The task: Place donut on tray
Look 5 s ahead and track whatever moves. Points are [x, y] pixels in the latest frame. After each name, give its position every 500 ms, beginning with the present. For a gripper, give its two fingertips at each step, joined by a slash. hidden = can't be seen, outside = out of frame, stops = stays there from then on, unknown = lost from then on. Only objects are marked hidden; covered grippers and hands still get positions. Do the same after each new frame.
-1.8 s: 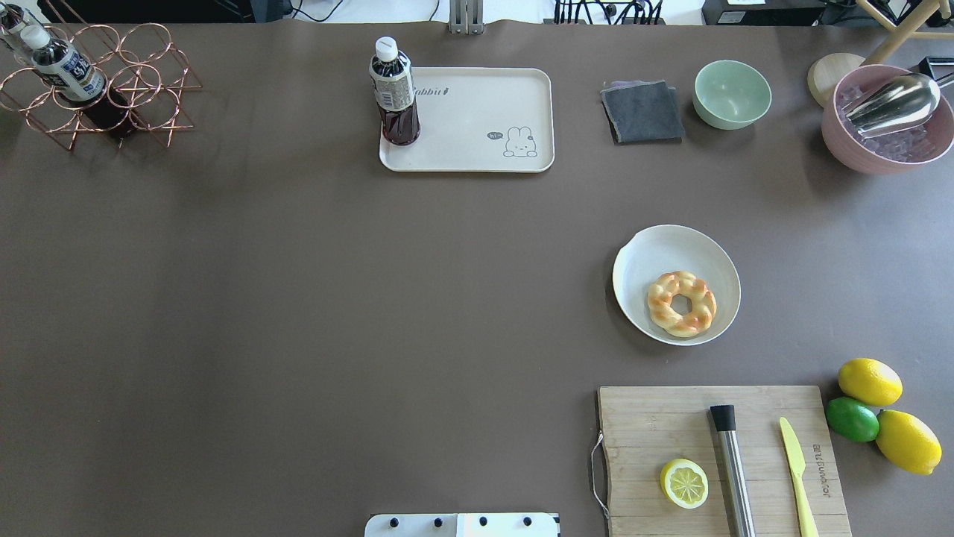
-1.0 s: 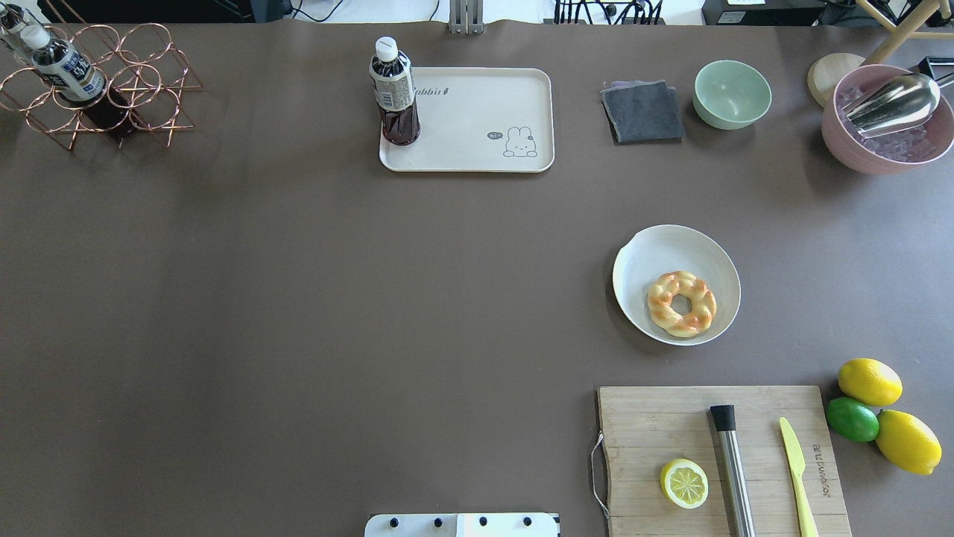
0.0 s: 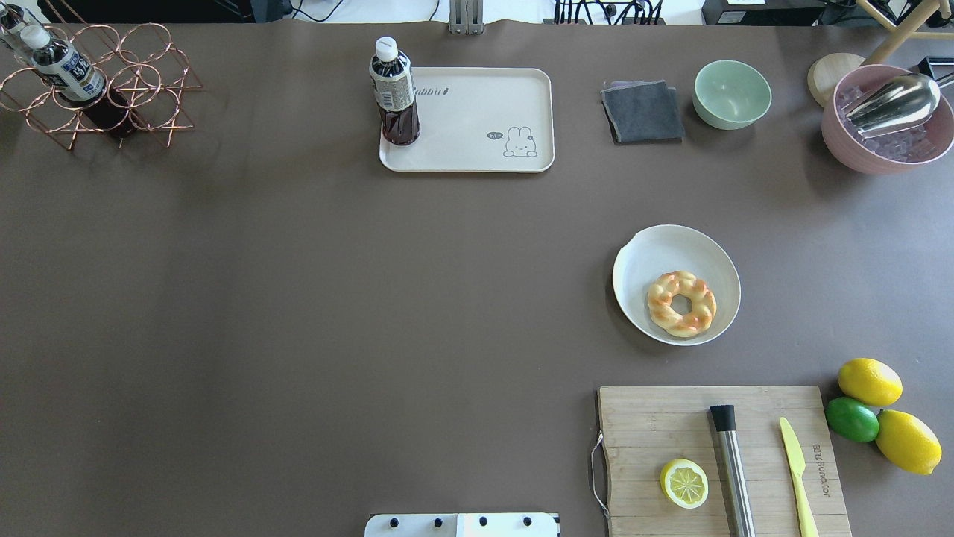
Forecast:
white plate: [677, 285] [677, 285] [677, 285] [677, 285] [677, 285] [677, 285] [677, 285] [677, 285] [677, 285] [680, 269] [684, 251]
golden twisted donut: [681, 304] [681, 304] [681, 304] [681, 304] [681, 304] [681, 304] [681, 304] [681, 304] [681, 304] [680, 285] [678, 263]
black robot gripper: outside outside outside outside outside [856, 180]/[912, 195] [758, 230]/[808, 248] [719, 262]/[770, 277] [716, 272]/[762, 286] [724, 264]/[758, 274] [734, 253]/[755, 260]

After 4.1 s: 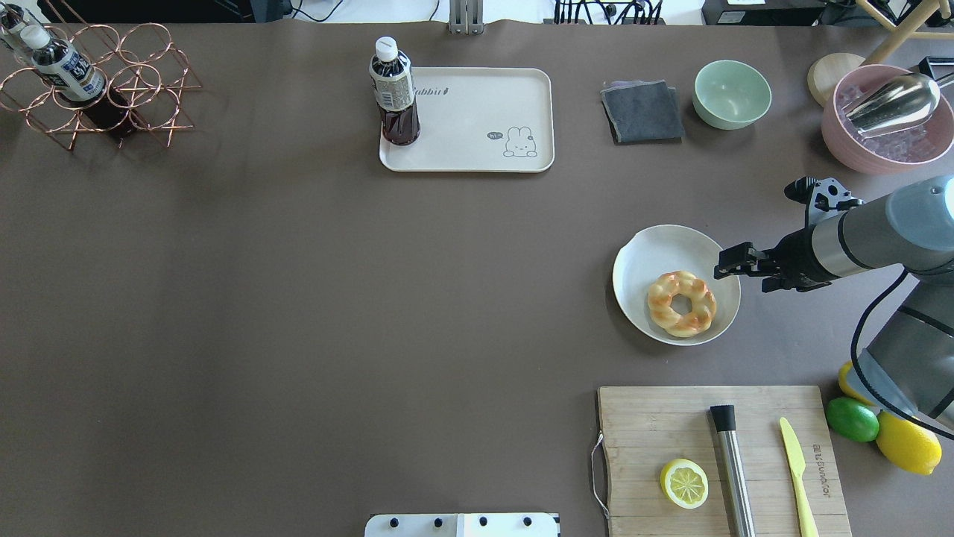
white plate: [677, 285] [680, 267] [684, 249] [689, 228] [673, 180] [603, 127] [536, 101] [496, 101] [489, 104] [490, 109] [490, 112]
golden twisted donut: [681, 304] [680, 283] [678, 261] [679, 237] [663, 188] [595, 134] [533, 107] [494, 107] [486, 109] stops
black robot gripper: [715, 273]/[762, 286] [725, 263]/[758, 272] [735, 252]/[754, 258] [746, 239]/[753, 242] [729, 196]/[737, 199] [656, 150]/[663, 153] [587, 126]/[593, 129] [540, 111]/[548, 128] [525, 92]/[537, 129] [522, 90]/[539, 132] [537, 93]/[564, 135]

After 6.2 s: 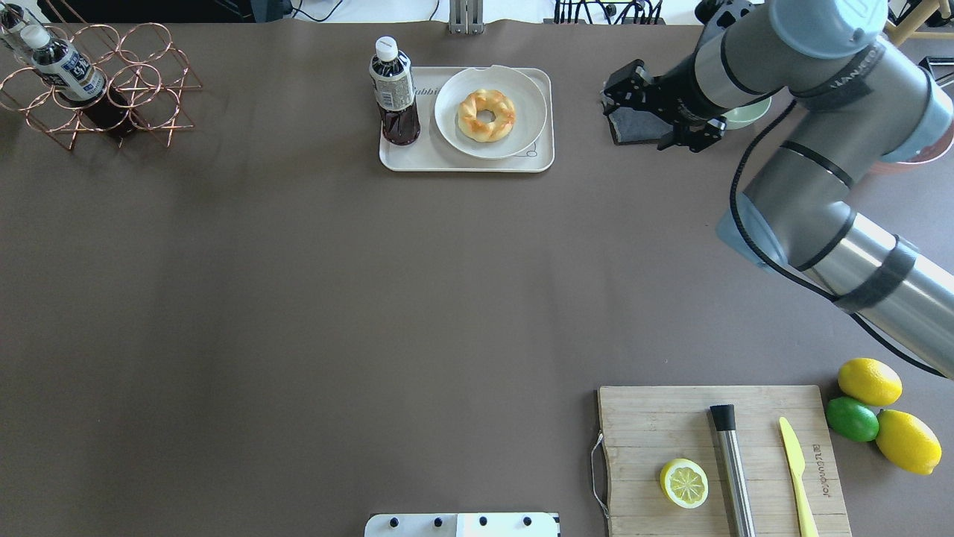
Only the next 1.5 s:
black robot gripper: [605, 104]/[659, 146] [787, 144]/[820, 172] [939, 178]/[953, 194] outside

